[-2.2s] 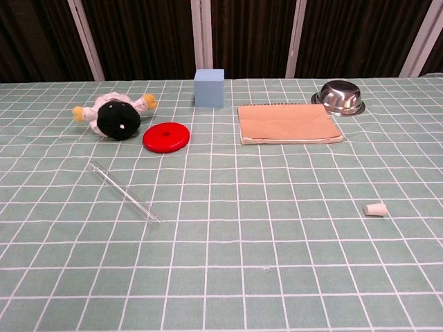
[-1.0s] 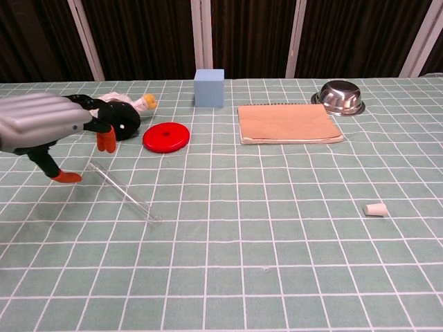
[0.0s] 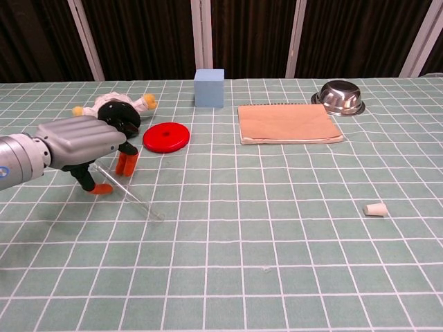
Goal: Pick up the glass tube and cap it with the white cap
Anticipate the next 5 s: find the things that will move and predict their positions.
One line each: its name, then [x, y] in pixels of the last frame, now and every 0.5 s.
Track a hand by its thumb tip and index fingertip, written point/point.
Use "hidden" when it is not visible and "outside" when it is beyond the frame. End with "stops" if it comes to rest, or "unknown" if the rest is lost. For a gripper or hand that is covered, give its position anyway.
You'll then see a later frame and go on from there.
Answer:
clear glass tube: [127, 192] [129, 183] [137, 164] [144, 124] [135, 92] [131, 87] [131, 89] [132, 92] [133, 94] [133, 95] [160, 109]
white cap: [375, 210] [375, 210] [375, 210] [375, 210] [375, 210] [375, 210] [375, 210] [375, 209] [376, 207] [376, 205] [367, 143]
left robot hand: [112, 190]/[128, 175] [111, 186]/[122, 175] [118, 171]/[126, 158] [123, 142]/[127, 127] [114, 114]/[116, 99] [109, 107]/[113, 93] [109, 108]/[112, 94] [110, 110]/[114, 96] [111, 112]/[115, 98] [111, 114]/[115, 100] [143, 125]/[145, 112]
right robot hand: outside outside outside outside [433, 192]/[410, 149] [380, 211]/[368, 183] [379, 214]/[372, 192] [379, 215]/[376, 197] [379, 214]/[377, 198] [377, 212]/[379, 197] [368, 152]/[370, 136]

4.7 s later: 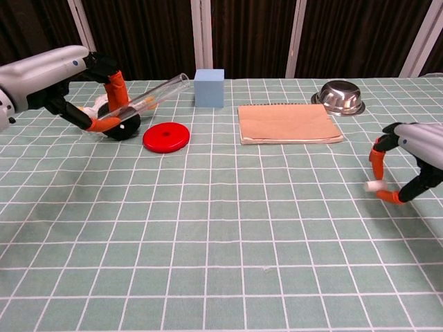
clear glass tube: [141, 102] [177, 115] [214, 118] [224, 110] [219, 108] [217, 111] [217, 113] [219, 116] [221, 119] [224, 120] [226, 121]
white cap: [375, 186] [360, 106] [322, 78] [306, 58] [293, 53] [289, 62] [289, 66] [289, 69] [285, 71] [282, 76] [280, 78]
left robot hand: [120, 121]/[123, 107] [163, 129]/[165, 116] [200, 131]/[201, 118] [212, 126]/[211, 113] [209, 125]/[207, 114] [209, 127]/[205, 116] [208, 129]/[205, 118] [211, 131]/[208, 121] [213, 134]/[210, 123] [215, 135]/[212, 124] [217, 137]/[214, 126]
right robot hand: [377, 194]/[379, 178] [359, 115]/[363, 98] [324, 87]/[325, 69] [307, 67]/[308, 49] [295, 62]/[294, 44] [291, 69]/[291, 52] [291, 73]/[290, 56] [291, 76]/[291, 59] [288, 79]/[287, 62] [284, 84]/[284, 67] [282, 86]/[281, 68]

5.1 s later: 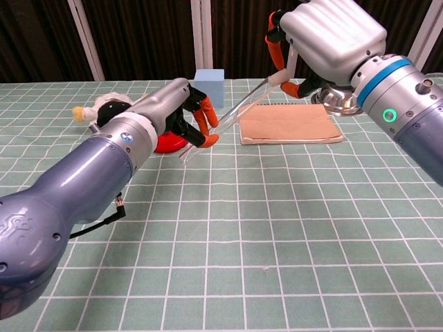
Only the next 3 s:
clear glass tube: [226, 121] [224, 122] [224, 119] [223, 112] [213, 114] [191, 163] [187, 185]
white cap: [279, 78] [276, 82] [276, 80] [276, 72] [271, 84] [250, 157] [246, 183]
left robot hand: [218, 137]/[215, 126] [217, 136]/[214, 125] [217, 133]/[214, 122] [217, 125]/[214, 114] [204, 126]/[204, 113] [180, 171]/[183, 159] [178, 191]/[181, 178]
right robot hand: [281, 86]/[280, 68] [279, 89]/[278, 73] [280, 87]/[276, 72] [284, 89]/[261, 40] [305, 82]/[273, 9] [318, 63]/[294, 0] [328, 61]/[308, 0]

